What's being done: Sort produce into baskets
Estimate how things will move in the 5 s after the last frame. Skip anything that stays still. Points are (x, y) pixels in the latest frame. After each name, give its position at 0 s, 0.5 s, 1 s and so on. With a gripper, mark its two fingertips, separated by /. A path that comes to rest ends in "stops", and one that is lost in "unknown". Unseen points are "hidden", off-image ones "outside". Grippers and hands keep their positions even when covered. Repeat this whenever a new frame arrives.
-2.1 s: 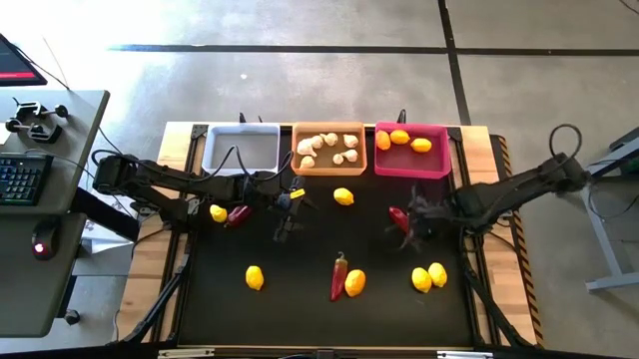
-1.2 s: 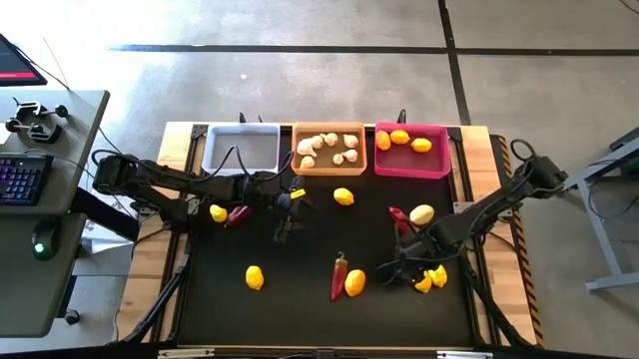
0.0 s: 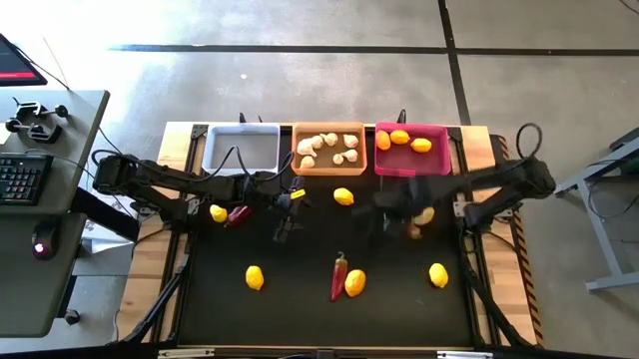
left gripper: (316, 209)/(305, 228) (316, 209)/(305, 228) (317, 210)/(306, 228) (318, 210)/(307, 228) (318, 210)/(307, 228) (317, 210)/(305, 228) (298, 216)/(281, 230) (275, 219)/(255, 229) (255, 213)/(236, 224) (234, 207)/(216, 220) (221, 204)/(208, 217)
right gripper: (412, 213)/(401, 205) (427, 159)/(421, 146) (433, 149)/(429, 135) (437, 150)/(433, 135) (438, 150)/(430, 135) (433, 147)/(424, 133) (414, 165)/(413, 151) (401, 180)/(406, 166) (399, 181)/(404, 168) stops

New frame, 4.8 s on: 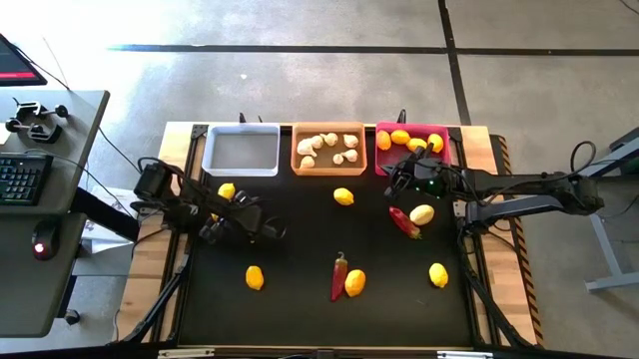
yellow lemon: (219, 213) (214, 212) (218, 213) (271, 224) (321, 213) (339, 206) (347, 198) (347, 197) (358, 182) (371, 165) (379, 158)
dark red chili pepper: hidden hidden (251, 205) hidden (264, 212) stops
left gripper: (224, 204)/(208, 217) (217, 204)/(206, 217) (222, 206)/(213, 219) (277, 220)/(267, 230) (323, 207)/(318, 219) (342, 200)/(338, 212) (349, 193)/(346, 204) (350, 190)/(346, 203) (350, 186)/(347, 203) stops
right gripper: (396, 183)/(402, 171) (396, 183)/(402, 171) (395, 183)/(400, 171) (387, 188)/(389, 179) (373, 208)/(374, 204) (359, 218)/(362, 202) (351, 212)/(356, 196) (348, 205)/(353, 192) (355, 189)/(363, 178) (368, 172)/(377, 161) (376, 165)/(383, 153)

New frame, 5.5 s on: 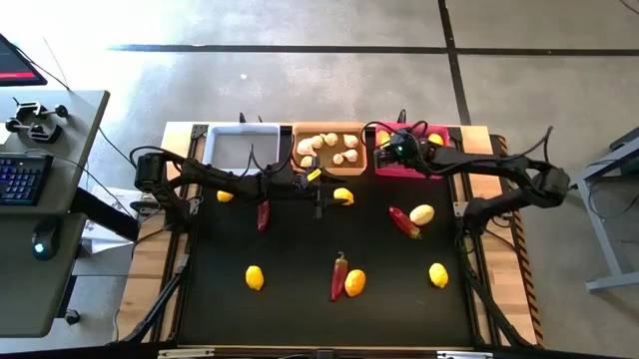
orange-yellow lemon: (354, 282) (354, 282) (354, 282) (354, 282) (354, 282) (354, 282) (354, 282) (354, 283) (353, 283) (354, 274) (369, 226)
left gripper: (351, 182)/(348, 203) (351, 183)/(348, 204) (351, 183)/(348, 204) (351, 183)/(348, 204) (343, 204)/(336, 225) (334, 222)/(326, 239) (330, 230)/(323, 245) stops
right gripper: (384, 159)/(389, 146) (383, 163)/(387, 147) (381, 167)/(385, 149) (383, 171)/(388, 153) (381, 212)/(386, 193) (374, 253)/(373, 235) (366, 283)/(361, 262) (360, 294)/(353, 271) (358, 293)/(350, 273) (359, 282)/(352, 265) (370, 235)/(369, 217)

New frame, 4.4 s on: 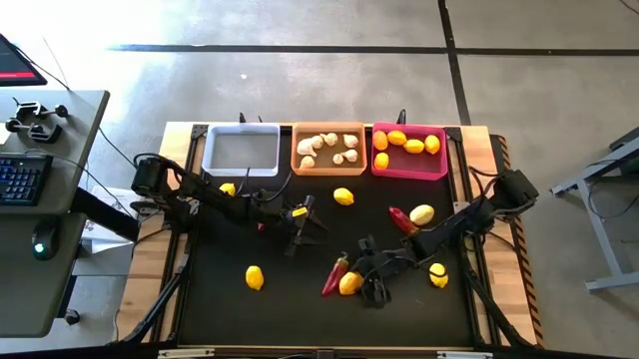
orange-yellow lemon: (351, 283) (366, 235) (380, 182) (393, 155) (400, 153) (403, 155) stops
yellow lemon: (343, 196) (343, 196) (343, 196) (343, 196) (343, 196) (343, 196) (343, 196) (343, 196) (343, 196) (342, 198) (359, 183)
right gripper: (356, 291)/(348, 274) (368, 244)/(366, 227) (381, 191)/(383, 173) (392, 163)/(395, 146) (397, 162)/(402, 144) (398, 165)/(404, 145) (387, 176)/(393, 157) (361, 201)/(367, 182) (341, 210)/(349, 191) (339, 207)/(346, 191) (357, 190)/(363, 176)

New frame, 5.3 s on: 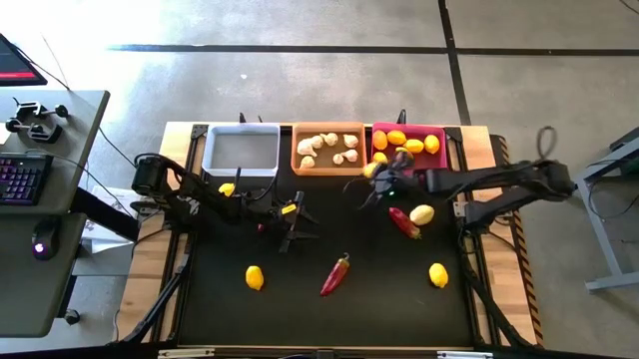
yellow lemon: (372, 171) (395, 160) (413, 153) (421, 154) (422, 159) (423, 162) hidden (421, 158) stops
left gripper: (319, 222)/(318, 237) (319, 222)/(318, 237) (319, 222)/(318, 237) (319, 222)/(318, 237) (319, 221)/(318, 236) (319, 219)/(318, 234) (318, 214)/(316, 227) (299, 208)/(291, 218) (264, 200)/(250, 210) (248, 194)/(232, 205) (240, 188)/(223, 202)
right gripper: (370, 177)/(376, 164) (392, 167)/(399, 153) (410, 160)/(417, 146) (418, 161)/(425, 147) (419, 166)/(426, 151) (417, 167)/(425, 152) (406, 174)/(415, 157) (393, 195)/(402, 178) (388, 207)/(396, 191) stops

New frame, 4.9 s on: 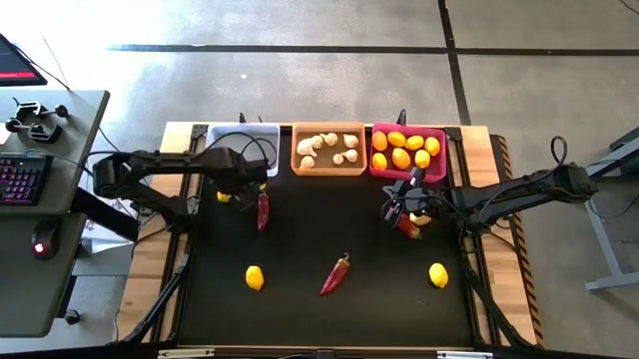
yellow lemon: (226, 192) (226, 192) (227, 196) hidden (280, 211) (304, 216) (313, 210) (317, 213) (319, 211) stops
dark red chili pepper: (264, 212) (264, 212) (264, 212) (264, 212) (283, 212) (291, 213) (291, 213) (291, 213) (291, 213) hidden hidden
left gripper: (241, 188)/(224, 202) (236, 188)/(220, 200) (234, 191)/(221, 200) (242, 194)/(230, 202) (286, 206)/(275, 217) (307, 209)/(299, 222) (315, 203)/(309, 216) (319, 206)/(313, 219) (319, 204)/(315, 217) (319, 200)/(316, 216) (319, 197)/(316, 215)
right gripper: (388, 207)/(396, 191) (388, 207)/(396, 191) (388, 207)/(396, 191) (385, 206)/(391, 192) (366, 208)/(367, 204) (351, 208)/(352, 203) (326, 220)/(328, 199) (321, 221)/(323, 199) (319, 221)/(321, 200) (319, 217)/(321, 199) (318, 214)/(321, 198)

